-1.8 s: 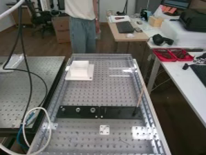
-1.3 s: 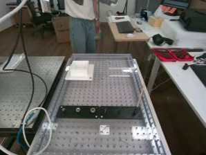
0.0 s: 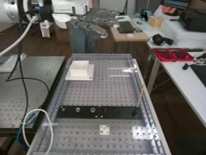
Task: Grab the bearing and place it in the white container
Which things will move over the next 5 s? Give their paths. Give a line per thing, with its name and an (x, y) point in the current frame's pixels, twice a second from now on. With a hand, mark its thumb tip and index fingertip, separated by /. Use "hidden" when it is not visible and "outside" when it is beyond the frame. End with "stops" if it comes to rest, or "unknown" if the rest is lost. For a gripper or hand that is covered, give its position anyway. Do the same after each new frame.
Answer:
five-fingered robot hand: (98, 14)/(118, 14) (98, 33)/(118, 36) (96, 62)/(115, 65) (96, 76)/(113, 82) (102, 83)/(119, 92) (101, 89)/(119, 98) (100, 96)/(118, 105) (102, 98)/(121, 108) (102, 101)/(120, 111) (101, 102)/(118, 112) (100, 101)/(118, 111)
human hand, black glove on the left: outside outside (82, 1)/(88, 1) (84, 5)/(90, 6) (84, 9)/(90, 11) (84, 12)/(91, 14) (85, 15)/(91, 17) (86, 18)/(92, 20) (85, 18)/(92, 21) stops
human hand, bare on the right: outside (94, 28)/(96, 32) (92, 30)/(94, 33) (88, 28)/(89, 32) (83, 28)/(84, 32) outside outside outside outside outside outside

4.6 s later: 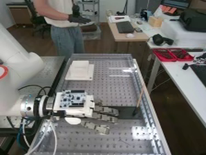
five-fingered robot hand: (100, 102)/(118, 112) (100, 101)/(118, 111) (100, 101)/(118, 111) (100, 100)/(118, 110) (100, 99)/(118, 108) (100, 98)/(118, 106) (101, 99)/(118, 108) (101, 101)/(117, 110) stops

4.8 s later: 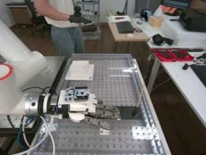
five-fingered robot hand: (102, 102)/(117, 110) (102, 100)/(118, 108) (102, 98)/(119, 106) (100, 89)/(116, 95) (96, 74)/(110, 78) (92, 62)/(104, 63) (89, 57)/(100, 59) (87, 55)/(97, 57) (85, 55)/(95, 57) (84, 56)/(94, 58) (84, 58)/(95, 62)
human hand, black glove on the left: (86, 19)/(92, 22) (85, 18)/(92, 20) (85, 17)/(92, 19) (84, 13)/(90, 15) (81, 7)/(87, 9) (79, 2)/(85, 4) (77, 2)/(83, 4) (76, 3)/(82, 5) (75, 4)/(80, 6) (75, 5)/(80, 8) (74, 5)/(80, 8)

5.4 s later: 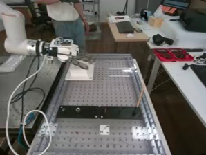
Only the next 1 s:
five-fingered robot hand: (83, 53)/(93, 58) (85, 41)/(97, 44) (97, 27)/(114, 30)
human hand, bare on the right: (86, 29)/(88, 33) (110, 26)/(115, 26) (116, 26)/(122, 27)

